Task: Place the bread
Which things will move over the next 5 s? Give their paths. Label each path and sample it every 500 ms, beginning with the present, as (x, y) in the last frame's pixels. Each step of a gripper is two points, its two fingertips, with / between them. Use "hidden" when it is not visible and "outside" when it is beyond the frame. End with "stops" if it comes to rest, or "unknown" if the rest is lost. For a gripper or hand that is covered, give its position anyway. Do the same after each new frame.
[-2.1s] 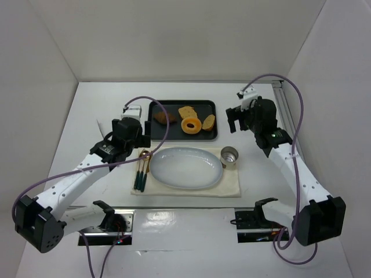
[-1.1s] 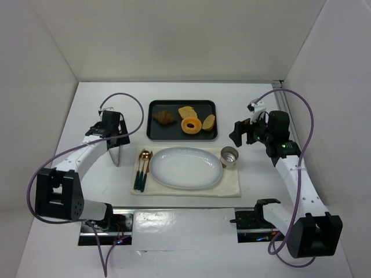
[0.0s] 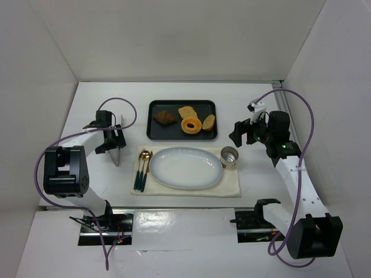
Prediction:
metal tongs: (113, 141) (113, 141) (114, 141) (118, 132) (126, 127) (136, 129) (152, 125) (165, 127) (169, 129) (172, 131) (172, 132)
left gripper: (97, 151)/(124, 145) (99, 151)/(125, 145) (104, 148)/(122, 145) (115, 139)/(122, 138) (122, 132)/(129, 133) (130, 131)/(137, 135) (145, 127)/(152, 133) (158, 127)/(165, 134) (162, 129)/(168, 136) (165, 131)/(170, 138) (165, 135)/(168, 139)

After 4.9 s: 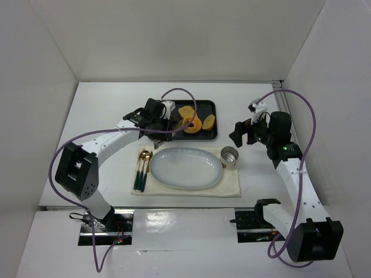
metal tongs: (173, 132) (167, 140) (162, 172) (161, 172) (168, 153) (187, 133) (196, 127) (197, 131) (197, 133) (185, 136) (179, 152)
orange bagel: (192, 125) (193, 128) (188, 163) stops
small bread slice: (209, 122) (209, 122) (209, 122) (209, 122) (209, 122) (209, 122) (209, 122) (209, 122) (208, 122) (200, 117) (199, 133)
left gripper: (166, 134)/(169, 139) (159, 143)/(163, 148) (153, 173)/(156, 180) (153, 172)/(157, 181) (160, 154)/(166, 163) (180, 132)/(186, 140) (189, 127)/(195, 134) (190, 132)/(196, 138) (191, 137)/(196, 141) (178, 142)/(184, 145) (171, 156)/(176, 161)

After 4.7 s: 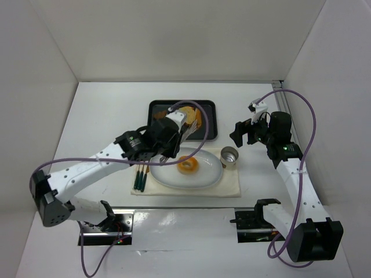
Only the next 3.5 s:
metal tongs: (179, 141) (179, 159) (179, 178) (178, 183) (158, 162) (124, 128) (111, 135) (109, 145)
small bread slice: (197, 119) (201, 143) (205, 168) (206, 176) stops
left gripper: (171, 147)/(177, 151) (172, 162)/(176, 168) (173, 178)/(174, 185) (171, 180)/(173, 190) (151, 161)/(156, 169) (117, 134)/(128, 135) (104, 144)/(119, 141) (97, 154)/(121, 148)

